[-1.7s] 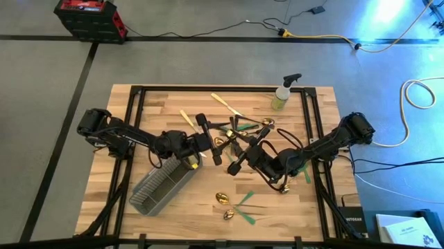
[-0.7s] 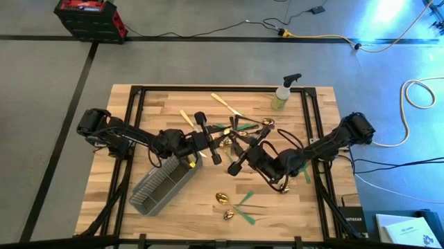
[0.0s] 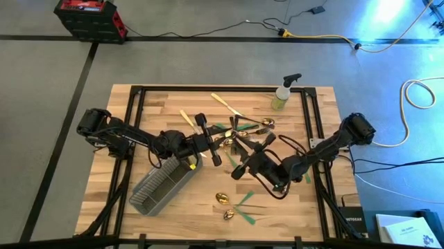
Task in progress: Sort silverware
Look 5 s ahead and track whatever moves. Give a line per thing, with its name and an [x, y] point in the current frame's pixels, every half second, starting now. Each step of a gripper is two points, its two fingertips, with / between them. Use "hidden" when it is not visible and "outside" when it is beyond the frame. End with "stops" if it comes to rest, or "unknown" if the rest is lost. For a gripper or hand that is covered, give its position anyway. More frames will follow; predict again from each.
cream-handled knife: [229, 132] [228, 133] [226, 134] [226, 135] [226, 138] [226, 142] stops
robot's left gripper: [232, 130]/[233, 132] [233, 140]/[233, 141] [232, 148]/[232, 148] [232, 149]/[231, 149] [230, 156]/[229, 156] stops
robot's right gripper: [234, 138]/[235, 136] [241, 146]/[245, 142] [237, 153]/[241, 149] [237, 168]/[239, 163] [243, 157]/[245, 153] [241, 153]/[240, 149] [230, 148]/[229, 142] [223, 153]/[222, 145] [219, 152]/[218, 148] [219, 149]/[219, 148] [219, 149]/[219, 148]

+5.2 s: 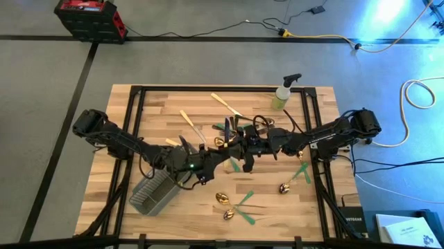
cream-handled knife: [226, 144] [227, 145] [227, 145] [229, 143] [231, 142] [227, 143] [202, 147] [193, 145] [192, 145] [191, 147] [189, 149]
robot's left gripper: [230, 157]/[229, 155] [228, 160]/[227, 158] [227, 161]/[226, 158] [227, 162]/[226, 160] [217, 153]/[217, 153] [181, 135]/[181, 139] [161, 119]/[162, 123] [169, 137]/[169, 141] [169, 142]/[169, 146] stops
robot's right gripper: [219, 149]/[219, 148] [219, 149]/[219, 148] [219, 148]/[219, 148] [222, 144]/[222, 144] [225, 142]/[225, 141] [221, 150]/[221, 149] [196, 153]/[196, 152] [187, 147]/[188, 146] stops

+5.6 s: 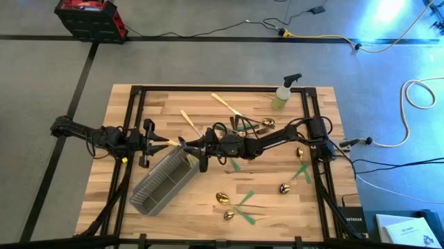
robot's right gripper: [184, 148]/[186, 143] [191, 151]/[193, 145] [217, 146]/[219, 141] [224, 138]/[227, 134] [216, 104]/[219, 101] [215, 98]/[218, 95] [220, 100]/[223, 97] [219, 102]/[224, 98] [222, 105]/[227, 99] [226, 109]/[231, 102] [229, 110]/[230, 103]

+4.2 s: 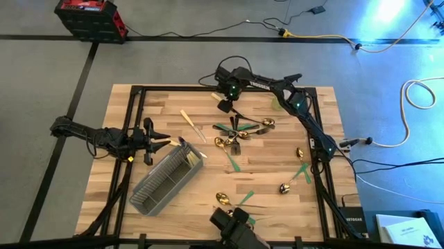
robot's right gripper: [226, 107]/[231, 101] [228, 111]/[230, 103] [230, 109]/[231, 104] [234, 109]/[234, 109] [233, 110]/[233, 110] [234, 113]/[234, 113] [229, 106]/[229, 106] [225, 107]/[225, 107] [230, 106]/[230, 106] [235, 107]/[235, 107] [239, 110]/[239, 110]

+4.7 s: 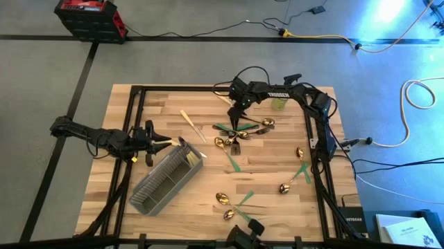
cream-handled knife: [231, 104] [232, 107] [233, 110] [232, 117] [228, 131] [226, 141] stops
black-handled spoon: [256, 120] [256, 121] [255, 121] [254, 125] [252, 136] [250, 143] stops
large black fork: [234, 137] [234, 137] [234, 137] [235, 144] [236, 162] [237, 174] stops
small green-handled gold spoon: [232, 130] [232, 130] [232, 130] [232, 134] [233, 145] [235, 153] stops
green-handled fork: [239, 129] [239, 130] [239, 130] [239, 135] [239, 146] [239, 154] stops
dark fork: [253, 133] [253, 133] [253, 133] [252, 138] [252, 148] [251, 155] stops
black-handled fork: [231, 132] [231, 132] [231, 132] [231, 138] [232, 151] [233, 161] stops
robot's right gripper: [237, 108]/[237, 108] [240, 112]/[240, 112] [241, 118]/[241, 118] [241, 126]/[241, 126] [238, 142]/[238, 142] [237, 153]/[237, 153] [233, 148]/[233, 148] [227, 141]/[227, 141] [224, 137]/[224, 137] [221, 136]/[221, 136] [216, 131]/[219, 127]

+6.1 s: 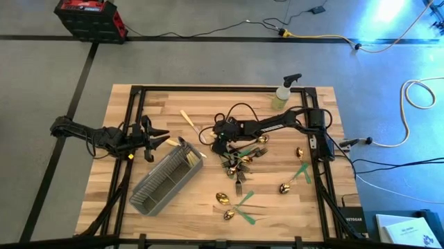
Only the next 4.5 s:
cream-handled knife: [226, 144] [227, 142] [227, 142] [228, 132] [227, 128] [221, 143] [223, 161] [224, 170] stops
robot's left gripper: [170, 133]/[170, 136] [170, 134]/[171, 137] [170, 134]/[171, 137] [169, 131]/[169, 135] [158, 124]/[159, 128] [174, 136]/[174, 140] [203, 156]/[202, 163] [218, 162]/[210, 175] [226, 165]/[217, 177] [228, 170]/[219, 181]
robot's right gripper: [215, 138]/[219, 133] [217, 138]/[218, 137] [217, 139]/[218, 137] [215, 127]/[216, 125] [216, 119]/[217, 117] [211, 137]/[211, 135] [215, 164]/[215, 160] [218, 174]/[217, 171] stops

